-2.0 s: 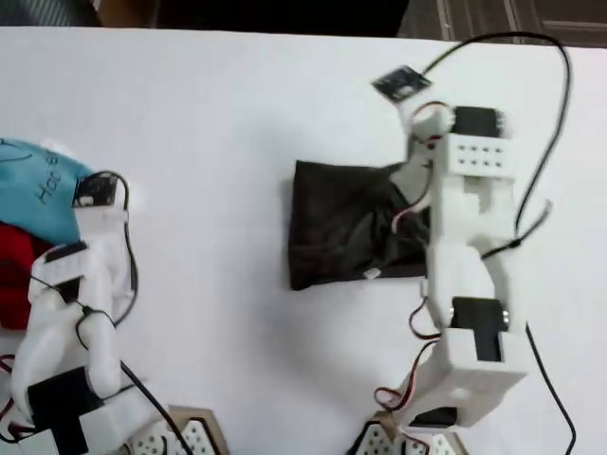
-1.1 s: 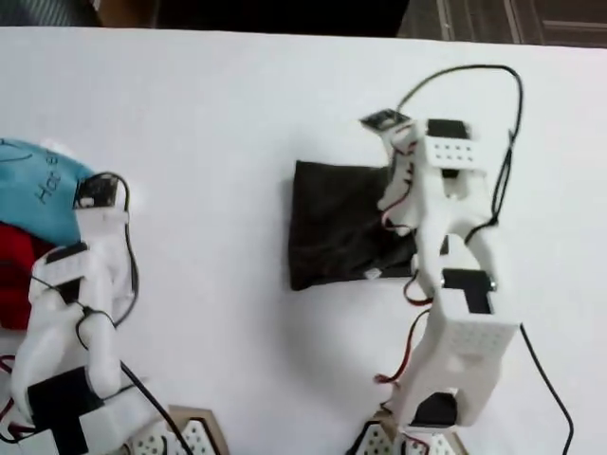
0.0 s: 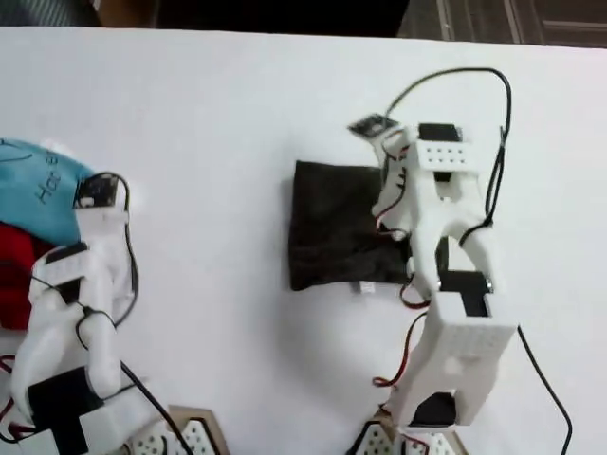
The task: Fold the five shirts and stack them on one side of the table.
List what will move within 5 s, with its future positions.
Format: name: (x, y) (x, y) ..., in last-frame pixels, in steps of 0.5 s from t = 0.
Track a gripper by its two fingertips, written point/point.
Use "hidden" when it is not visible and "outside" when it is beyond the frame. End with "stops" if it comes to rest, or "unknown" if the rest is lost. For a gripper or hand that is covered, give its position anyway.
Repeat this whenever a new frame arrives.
right gripper: (398, 239)/(407, 234) (423, 230)/(431, 226) (429, 211)/(437, 207) (415, 190)/(425, 184) (392, 174)/(404, 166) (321, 187)/(335, 178) (309, 187)/(320, 179) (344, 170)/(357, 163) (391, 168)/(407, 161) (438, 166)/(457, 160) (426, 202)/(449, 198)

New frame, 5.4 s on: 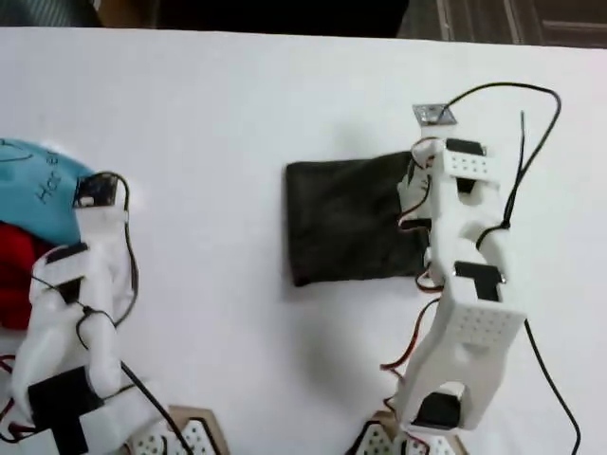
dark green shirt: (363, 219) (360, 222) (372, 220) (442, 202) (478, 194) (491, 194) (505, 194) stops
left gripper: (102, 282)/(110, 282) (102, 282)/(110, 282) (102, 282)/(110, 282) (102, 282)/(110, 282) (102, 282)/(110, 282) (102, 282)/(110, 282) (102, 282)/(110, 282) (78, 258)/(88, 258) outside outside (51, 202)/(59, 204)
right gripper: (415, 231)/(442, 228) (407, 232)/(424, 229) (421, 226)/(430, 224) (494, 207)/(503, 205) (531, 197)/(541, 196) (544, 194)/(555, 193) (557, 191)/(569, 191) (491, 186)/(509, 183) (476, 208)/(496, 203) (463, 267)/(480, 259) (454, 290)/(471, 281)

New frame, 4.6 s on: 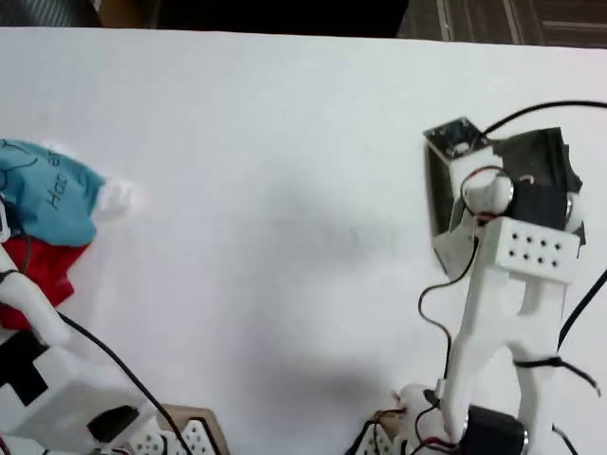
teal shirt: (39, 191) (46, 187) (134, 215) (222, 244) (238, 249) (235, 249) (235, 249) (235, 249) (235, 248) (237, 245) (239, 244)
left gripper: outside (51, 202)/(59, 204) (100, 201)/(107, 206) (148, 200)/(155, 207) outside outside outside (2, 335)/(9, 335) (2, 335)/(9, 335) outside outside
right gripper: (460, 281)/(477, 272) (452, 293)/(469, 283) (444, 293)/(461, 283) (435, 293)/(452, 283) (362, 297)/(378, 285) (309, 286)/(324, 272) (366, 226)/(384, 214) (281, 239)/(297, 224) (262, 246)/(273, 234) (266, 238)/(275, 228) (249, 244)/(257, 234)

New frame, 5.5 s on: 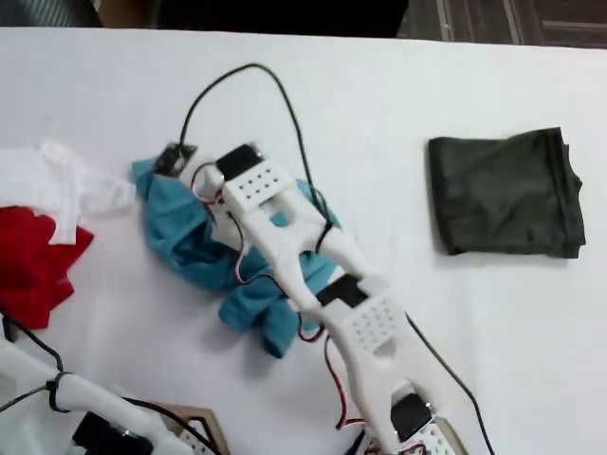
teal shirt: (242, 242) (268, 232) (295, 222) (310, 219) (313, 220) (313, 220) (313, 220) (310, 212) (278, 210) (257, 221) (254, 224)
left gripper: outside outside (14, 348)/(23, 348) (72, 325)/(89, 334) (174, 311)/(198, 333) (236, 317)/(258, 342) (269, 325)/(286, 348) (258, 304)/(267, 315) (167, 265)/(175, 273) (112, 264)/(135, 280) (142, 286)/(170, 310)
right gripper: (231, 250)/(240, 240) (301, 209)/(309, 201) (370, 168)/(379, 162) (440, 167)/(458, 161) (491, 222)/(512, 221) (504, 256)/(523, 256) (501, 261)/(520, 262) (500, 263)/(519, 263) (498, 262)/(517, 262) (472, 254)/(491, 250) (451, 254)/(469, 248)

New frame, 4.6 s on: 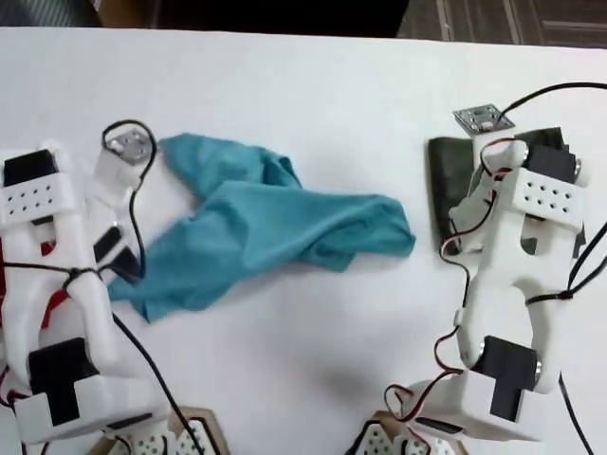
teal shirt: (254, 224) (254, 224) (254, 219) (254, 218) (253, 220) (252, 222) (252, 224) (252, 223) (250, 220) (241, 215) (235, 216)
left gripper: (103, 266)/(130, 283) (152, 291)/(180, 317) (144, 246)/(169, 254) (137, 238)/(162, 243) (131, 255)/(158, 265) (124, 274)/(151, 290) (121, 289)/(140, 304) (131, 281)/(141, 287) (128, 260)/(136, 266) (106, 235)/(113, 240) (103, 236)/(111, 241)
right gripper: (466, 252)/(485, 247) (448, 255)/(466, 248) (442, 259)/(460, 252) (440, 261)/(458, 253) (440, 261)/(458, 253) (440, 261)/(458, 253) (440, 261)/(458, 253) (440, 261)/(458, 253) (440, 259)/(458, 252) (440, 255)/(458, 247) (408, 276)/(428, 265)

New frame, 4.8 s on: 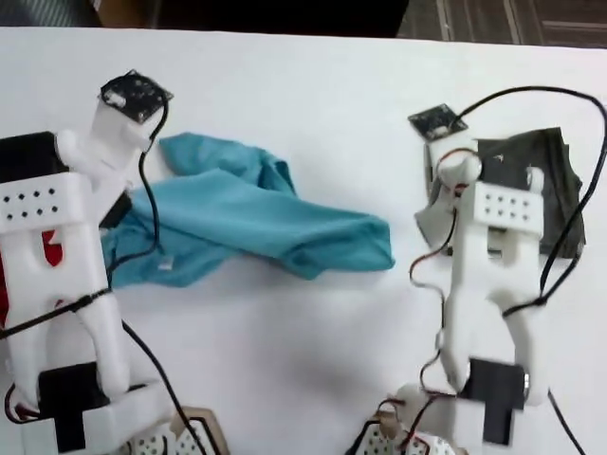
teal shirt: (233, 214) (237, 219) (233, 219) (223, 213) (225, 211) (227, 211) (227, 211) (227, 211) (227, 208) (230, 200) (239, 206)
left gripper: (94, 227)/(101, 232) (118, 249)/(125, 255) (111, 248)/(119, 254) (109, 251)/(117, 257) (111, 259)/(126, 267) (153, 266)/(174, 284) (166, 281)/(187, 294) (166, 274)/(184, 287) (166, 273)/(176, 281) (152, 248)/(160, 255) (141, 286)/(148, 292)
right gripper: (439, 251)/(457, 243) (362, 314)/(383, 298) (342, 269)/(358, 256) (350, 196)/(358, 190) (353, 179)/(361, 173) (358, 187)/(366, 180) (358, 184)/(366, 177) (358, 184)/(366, 177) (358, 184)/(366, 177) (359, 186)/(368, 180) (381, 185)/(389, 179)

